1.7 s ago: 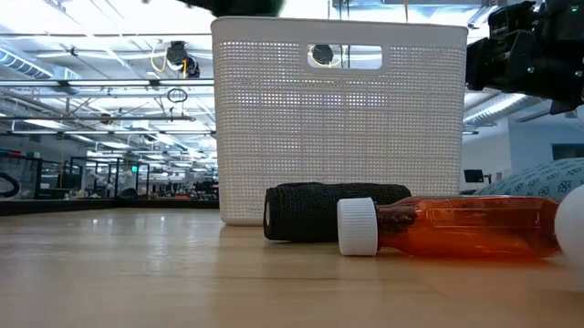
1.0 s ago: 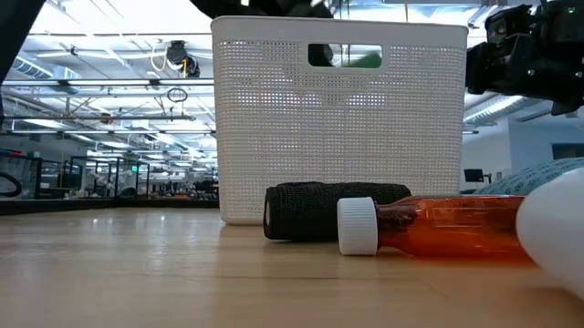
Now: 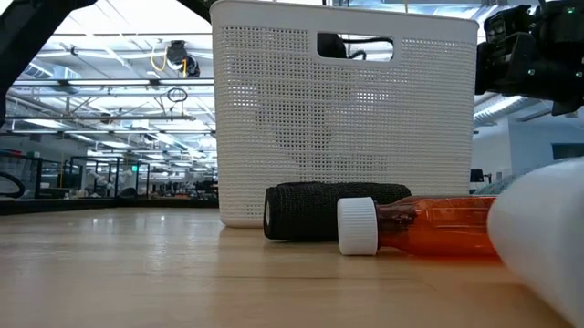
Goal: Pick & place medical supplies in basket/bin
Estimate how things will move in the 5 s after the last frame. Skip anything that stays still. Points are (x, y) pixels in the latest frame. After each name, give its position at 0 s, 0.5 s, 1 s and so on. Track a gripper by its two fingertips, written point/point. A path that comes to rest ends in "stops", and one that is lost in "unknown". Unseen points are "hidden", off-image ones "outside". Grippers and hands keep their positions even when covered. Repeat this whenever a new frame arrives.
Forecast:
white perforated basket: (344, 117) (344, 117) (344, 117) (344, 117) (344, 117) (342, 118) (337, 122) stops
robot's left gripper: (333, 185)/(330, 185) (332, 188)/(324, 191) (335, 106)/(326, 109) outside outside (273, 60)/(273, 60) (284, 56)/(284, 56) outside (172, 70)/(171, 70) (170, 102)/(170, 102) (170, 113)/(169, 113)
robot's right gripper: (423, 68)/(423, 68) (423, 69)/(423, 69) (423, 69)/(423, 69) (423, 70)/(423, 70) (423, 73)/(423, 73) (420, 73)/(420, 73) (420, 70)/(420, 70) (428, 42)/(428, 42) outside (433, 8)/(433, 8) outside

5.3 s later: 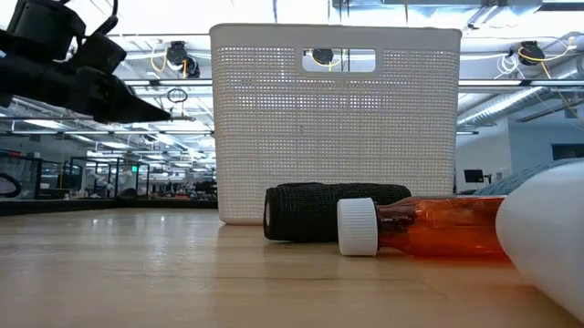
orange medicine bottle with white cap: (451, 226) (451, 226) (451, 226) (451, 226) (451, 226) (446, 224) (442, 223) (440, 224) (440, 195) (441, 118) (442, 42)
robot's left gripper: (172, 116)/(171, 116) (173, 115)/(173, 115) (173, 115)/(173, 114) (177, 95)/(177, 94) (176, 101)/(176, 99) stops
robot's right gripper: outside outside outside (463, 0)/(421, 29) (478, 52)/(436, 82) (495, 117)/(448, 137) (506, 171)/(460, 180) (513, 186)/(458, 192) (513, 183)/(452, 189) (509, 193)/(461, 196) (481, 84)/(444, 103)

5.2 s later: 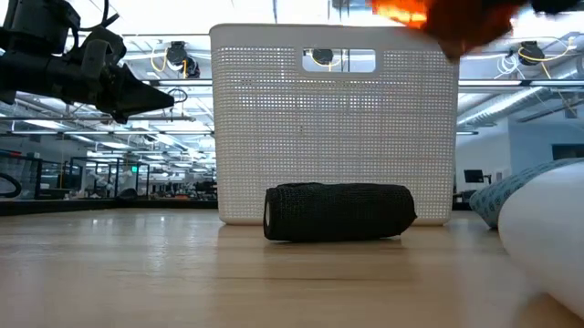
orange medicine bottle with white cap: (443, 11) (446, 7) (450, 3) (454, 7) hidden (360, 1) (344, 76) (327, 150) (342, 169) hidden hidden
robot's left gripper: (176, 101)/(175, 100) (175, 102)/(175, 101) (176, 102)/(175, 101) (176, 98)/(176, 97) (177, 93)/(177, 93) (178, 86)/(178, 86) (177, 90)/(177, 89) (176, 100)/(176, 99) stops
robot's right gripper: outside/(436, 14) outside outside (468, 3)/(461, 11) outside outside (337, 109)/(337, 108) (342, 152)/(343, 151) (366, 156)/(367, 154) (377, 181)/(377, 181) (376, 176)/(375, 173)

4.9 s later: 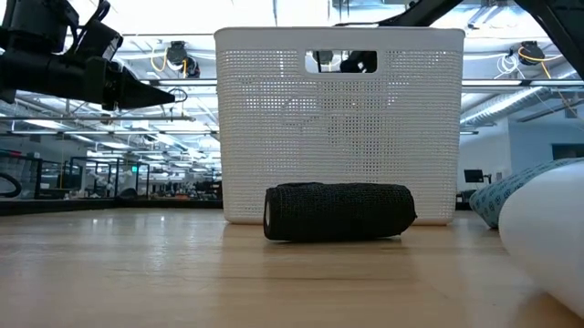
robot's left gripper: (177, 98)/(176, 98) (177, 97)/(176, 97) (177, 98)/(176, 98) (177, 98)/(176, 98) (175, 107)/(175, 107) (175, 108)/(175, 108) (191, 49)/(190, 48) outside (301, 86)/(305, 59) (316, 163)/(336, 156) (324, 201)/(346, 195)
robot's right gripper: (377, 179)/(376, 177) (352, 114)/(354, 113) outside (424, 27)/(424, 27) (437, 40)/(437, 40) (446, 37)/(446, 37) (459, 13)/(459, 13) (462, 2)/(462, 2) stops

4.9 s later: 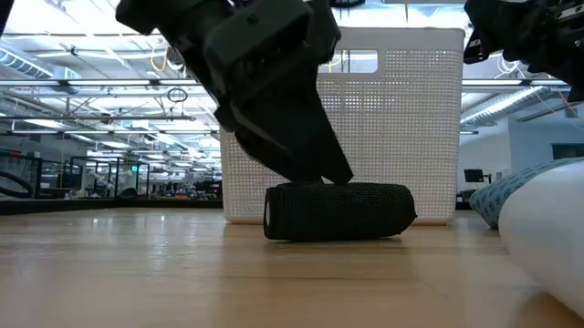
black bandage roll: (339, 212) (339, 212) (340, 187) hidden (166, 2) (162, 66) (165, 79) (190, 2) (291, 68) (355, 123) (359, 159)
robot's left gripper: (327, 188)/(350, 177) (326, 230)/(350, 228) (333, 222)/(335, 219) outside outside (167, 75)/(167, 73) (169, 93)/(170, 90) (199, 7)/(202, 4) (319, 73)/(322, 71) (354, 130)/(357, 125) (354, 165)/(356, 163)
robot's right gripper: (466, 0)/(466, 0) (466, 1)/(466, 1) (466, 1)/(466, 1) (464, 5)/(464, 5) (464, 4)/(464, 4) outside (444, 25)/(444, 25) (447, 15)/(447, 15) (449, 11)/(449, 11) (445, 21)/(445, 21) (445, 20)/(445, 20)

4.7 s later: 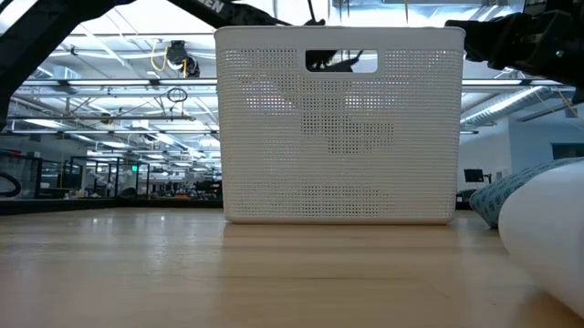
black bandage roll: (360, 139) (358, 173) (359, 182) (363, 188) stops
robot's left gripper: (354, 144)/(357, 140) (352, 180)/(354, 179) (349, 191)/(351, 191) (350, 150)/(354, 145) (295, 32)/(294, 26) (210, 26)/(210, 26) (166, 61)/(166, 61) (163, 81)/(163, 80) (164, 80)/(163, 80) (163, 91)/(162, 89) (162, 103)/(161, 100)
robot's right gripper: (445, 21)/(445, 21) (446, 20)/(446, 20) (445, 20)/(445, 20) (445, 20)/(445, 20) (445, 20)/(445, 20) (445, 21)/(445, 21) (445, 21)/(445, 21) (444, 27)/(444, 27) outside outside outside

